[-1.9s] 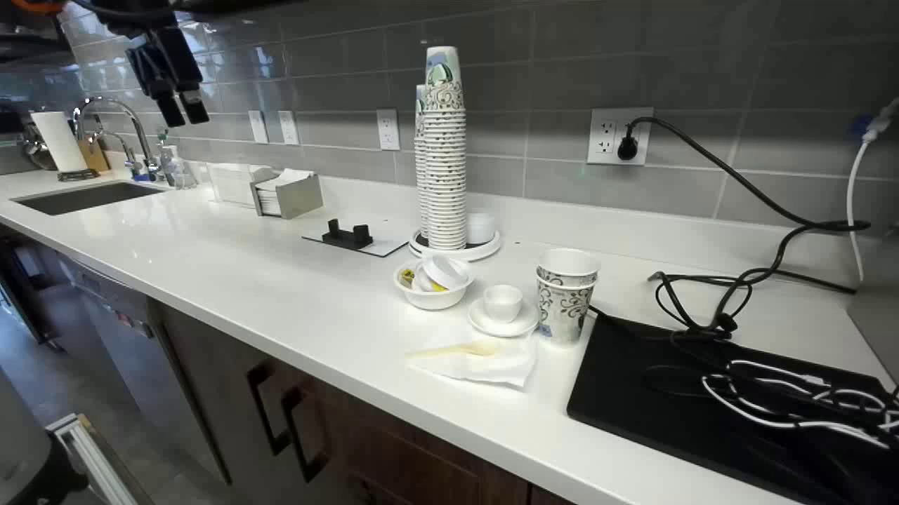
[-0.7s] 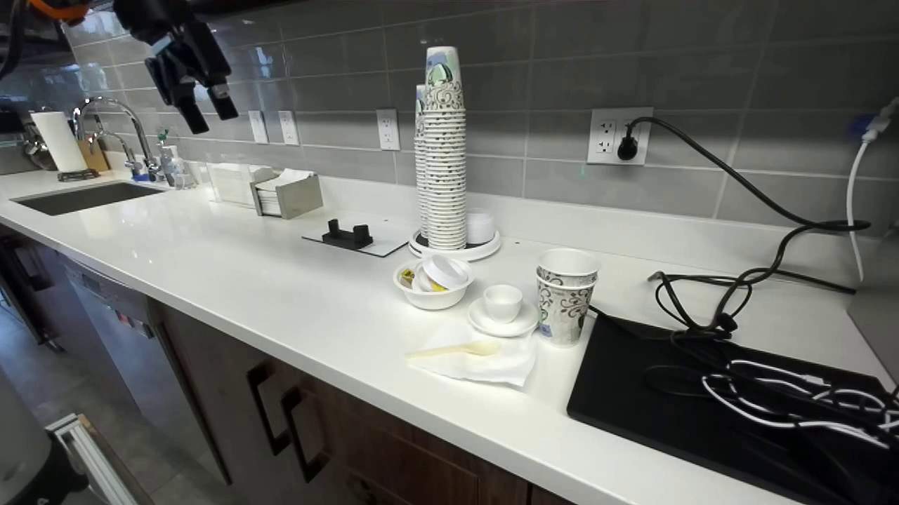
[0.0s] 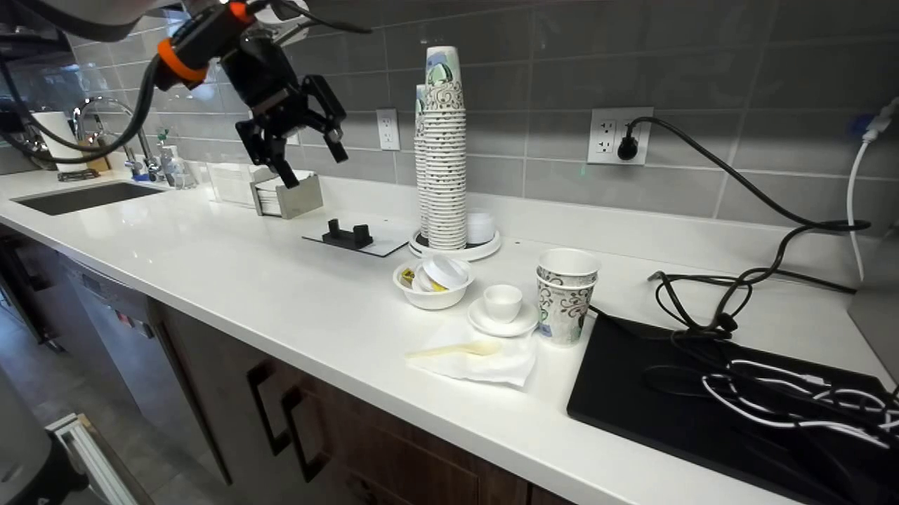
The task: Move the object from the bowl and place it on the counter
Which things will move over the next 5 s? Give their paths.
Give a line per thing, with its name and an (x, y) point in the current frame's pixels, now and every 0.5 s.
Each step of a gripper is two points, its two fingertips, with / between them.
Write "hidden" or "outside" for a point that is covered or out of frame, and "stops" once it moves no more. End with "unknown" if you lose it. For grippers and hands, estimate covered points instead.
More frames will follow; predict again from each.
gripper: (342, 158)/(297, 183) (401, 183)/(353, 209) (431, 207)/(384, 236) (433, 203)/(386, 233) (455, 205)/(414, 237) (464, 221)/(425, 249) (463, 243)/(424, 264) (463, 249)/(424, 269) (461, 250)/(422, 268) (463, 260)/(422, 274) (469, 257)/(427, 269)

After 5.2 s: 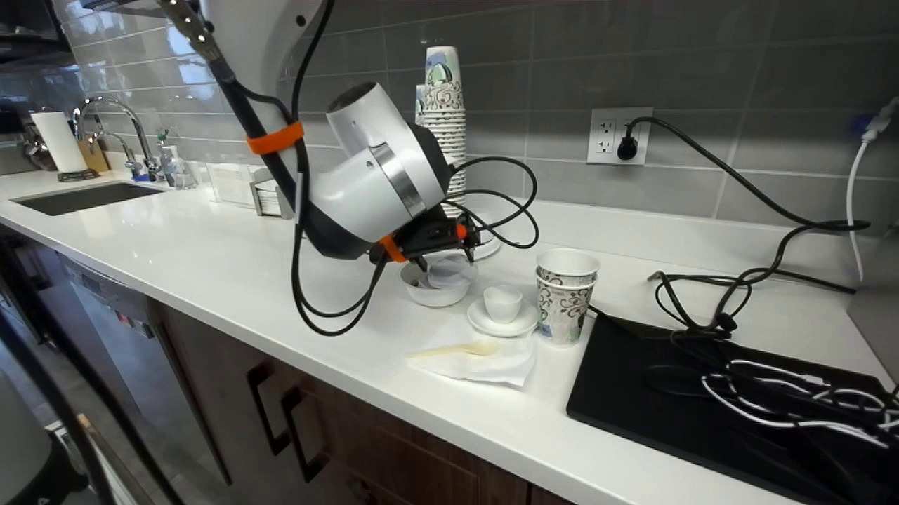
small white plastic cup: (448, 269) (448, 270) (463, 266) (512, 258) stops
small dish with yellow contents: (434, 279) (435, 279) (435, 279) (435, 279) (435, 279) (435, 279) (431, 279) (427, 278) (427, 275) (421, 268) (402, 252)
gripper: (468, 258)/(426, 267) (465, 266)/(422, 269) (460, 267)/(428, 269) (461, 262)/(428, 265) (463, 257)/(426, 260) (458, 258)/(415, 262) (433, 265)/(399, 269) (419, 269)/(406, 270) (411, 270)/(410, 270) (404, 268)/(403, 268) (401, 249)/(400, 249)

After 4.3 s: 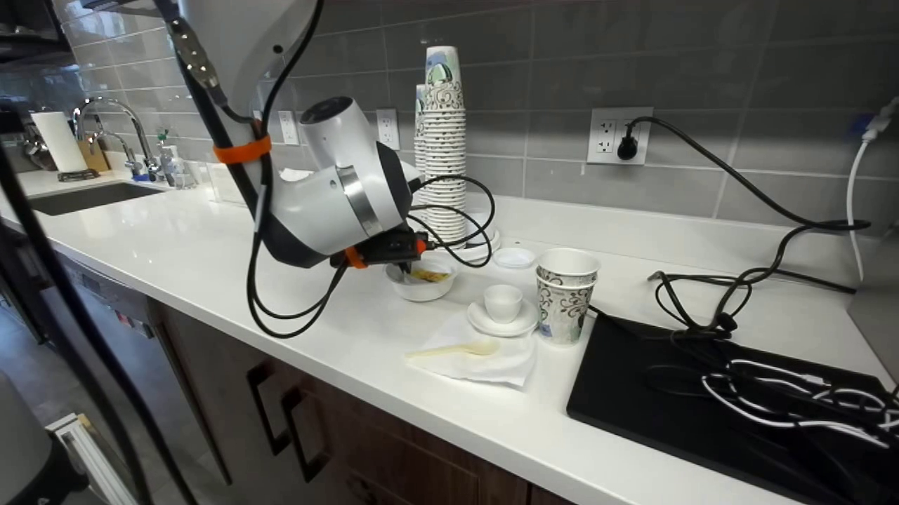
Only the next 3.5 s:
small dish with yellow contents: (427, 274) (408, 258) (389, 241) (372, 232) (361, 248) (353, 261) (356, 264) (359, 266)
gripper: (406, 269)/(405, 269) (401, 259)/(400, 259) (387, 227)/(386, 227) (347, 231)/(347, 232) (327, 238)/(327, 239) (334, 260)/(332, 262) (338, 246)/(318, 259) (337, 222)/(297, 238)

